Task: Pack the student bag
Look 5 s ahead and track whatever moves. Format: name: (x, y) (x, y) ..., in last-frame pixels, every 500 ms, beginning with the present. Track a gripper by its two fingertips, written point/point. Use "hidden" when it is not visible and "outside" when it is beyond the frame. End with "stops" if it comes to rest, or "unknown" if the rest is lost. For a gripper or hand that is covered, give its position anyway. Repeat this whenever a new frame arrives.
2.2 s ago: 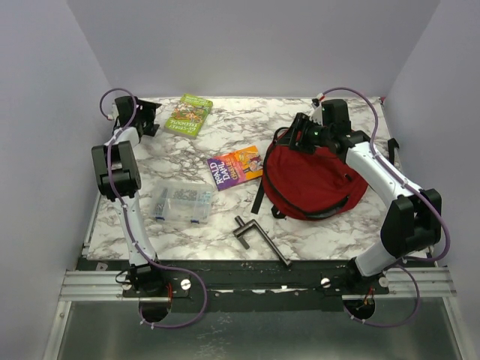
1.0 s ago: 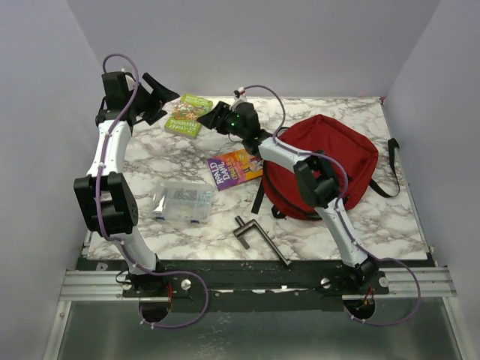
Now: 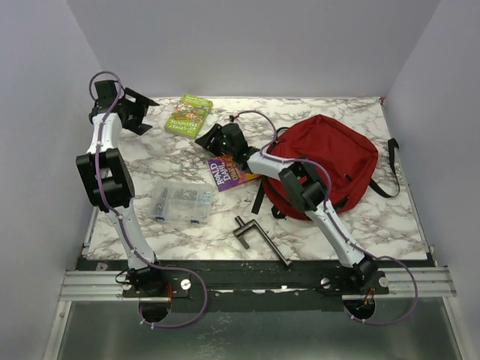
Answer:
green Treehouse book: (189, 115) (198, 111) (208, 109) (220, 115) (237, 134) (255, 147) (269, 148) (277, 140) (279, 141) (283, 146) (279, 144)
robot's left gripper: (152, 124)/(158, 104) (161, 130)/(162, 108) (198, 123)/(200, 113) (206, 124)/(206, 122) (219, 135)/(220, 133) (235, 145)/(235, 144) (243, 157)/(244, 153) (208, 158)/(221, 157) (244, 178)/(250, 171) (266, 162)/(274, 153) (277, 153)/(279, 152)
robot's right gripper: (197, 142)/(204, 146) (219, 132)/(227, 137) (228, 119)/(237, 124) (237, 132)/(248, 135) (253, 138)/(263, 151) (262, 148)/(267, 165) (275, 149)/(275, 152) (286, 136)/(285, 139) (284, 141)/(282, 145) (287, 144)/(285, 147) (298, 145)/(296, 148)

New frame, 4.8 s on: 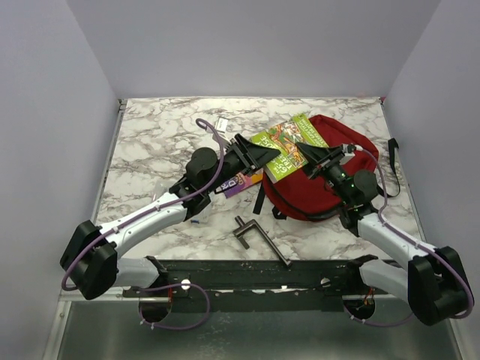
green Treehouse book: (289, 148) (245, 132) (217, 138) (190, 144) (198, 153) (253, 182) (281, 192) hidden hidden hidden (313, 157)
robot's left gripper: (276, 154)/(280, 151) (237, 142)/(239, 140) (184, 148)/(190, 147) (177, 155)/(183, 154) (182, 157)/(187, 156) (241, 180)/(244, 178) (282, 183)/(284, 180) (307, 165)/(309, 162) (307, 175)/(320, 159) (303, 173)/(319, 161) (311, 169)/(314, 167)
robot's right gripper: (296, 144)/(294, 147) (302, 151)/(307, 164) (292, 160)/(314, 165) (274, 197)/(289, 189) (289, 179)/(289, 179) (300, 155)/(300, 155) (293, 152)/(293, 152) (293, 149)/(293, 149) (315, 142)/(315, 142) (321, 141)/(321, 141) (321, 138)/(321, 138)

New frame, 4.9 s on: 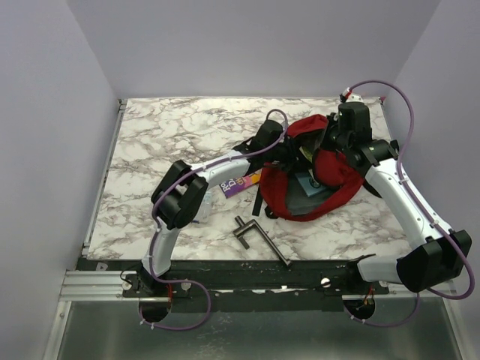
green Treehouse book: (313, 156) (310, 162) (307, 168) hidden hidden hidden hidden hidden hidden hidden hidden
robot's left gripper: (310, 169)/(313, 167) (282, 178)/(296, 170) (228, 161)/(241, 155) (196, 159)/(217, 160) (203, 166)/(217, 155) (211, 150)/(228, 144) (222, 168)/(233, 164) (225, 170)/(237, 165) (229, 172)/(242, 168) (232, 170)/(237, 169) (237, 166)/(237, 166)
robot's right gripper: (321, 138)/(321, 138) (323, 141)/(323, 141) (303, 156)/(314, 156) (244, 174)/(263, 169) (225, 188)/(238, 189) (240, 188)/(252, 193) (238, 182)/(249, 187) (237, 182)/(248, 186) (246, 193)/(257, 197) (247, 192)/(253, 195) (242, 189)/(259, 190)

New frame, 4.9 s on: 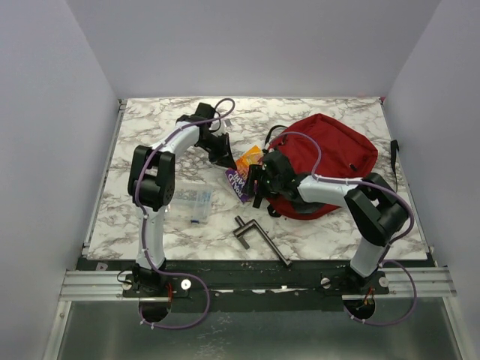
purple and orange Roald Dahl book: (248, 173) (243, 168) (239, 164) (237, 158) (234, 151) (231, 144) (229, 141) (232, 137) (228, 131) (206, 127) (220, 155)
robot's left gripper: (236, 168)/(236, 168) (231, 160)/(231, 160) (232, 158)/(232, 158) (231, 153)/(231, 153) (202, 149)/(220, 142) (202, 178)/(213, 163) (224, 164)/(229, 147) (230, 152)/(235, 138) (230, 141)/(230, 140) (202, 139)/(203, 138) (205, 160)/(207, 160)
robot's right gripper: (243, 190)/(258, 191) (239, 188)/(250, 199) (237, 181)/(239, 191) (236, 181)/(236, 181) (237, 172)/(237, 172) (235, 162)/(235, 162) (237, 158)/(237, 158) (237, 158)/(237, 158) (240, 154)/(240, 156) (258, 160)/(275, 161) (284, 173)/(304, 170)

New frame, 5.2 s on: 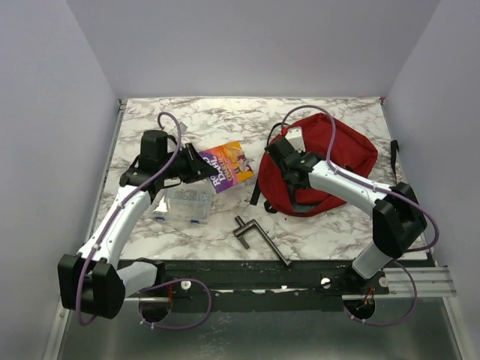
purple and orange Roald Dahl book: (226, 166) (269, 179) (295, 172) hidden hidden hidden hidden hidden hidden hidden hidden
red backpack: (317, 165) (318, 165) (317, 165) (316, 165) (316, 165) (317, 165) (318, 165) (316, 165) (317, 165) (303, 162) (289, 159)
robot's left gripper: (217, 172)/(218, 171) (259, 187)/(260, 186) (287, 176)/(287, 174) (317, 161)/(318, 160) (302, 173)/(311, 166) (286, 176)/(302, 174) (278, 187)/(292, 191) (264, 193)/(264, 193) (272, 188)/(272, 188) (266, 190)/(266, 190) (258, 190)/(266, 188)
robot's right gripper: (302, 170)/(302, 170) (312, 147)/(312, 147) (306, 146)/(306, 146) (302, 148)/(302, 148) (307, 150)/(307, 150) (306, 150)/(306, 150) (303, 165)/(306, 165) (308, 166)/(327, 173) (339, 178)/(352, 192) (306, 163)/(320, 172) (306, 154)/(321, 162)

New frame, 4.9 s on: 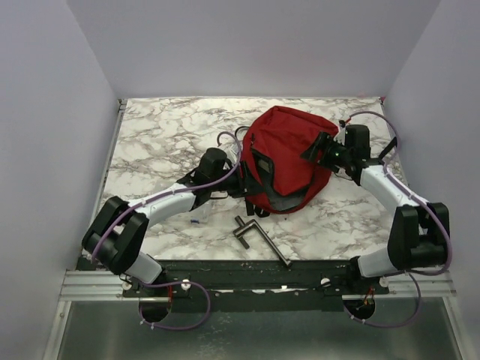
robot's left gripper: (258, 192)/(265, 190) (260, 182)/(272, 180) (269, 170)/(281, 166) (266, 161)/(266, 161) (259, 163)/(259, 163) (255, 161)/(255, 161) (254, 161)/(254, 161) (256, 162)/(256, 162) (260, 163)/(260, 163) (259, 166)/(259, 166) (255, 172)/(255, 172)
robot's right gripper: (301, 155)/(317, 162) (324, 163)/(330, 172) (321, 166)/(324, 170) (315, 165)/(318, 168) (311, 166)/(314, 168) (312, 168)/(314, 169) (310, 178)/(310, 178) (314, 187)/(315, 188) (307, 187)/(308, 188) (328, 189)/(335, 192) (322, 179)/(326, 182)

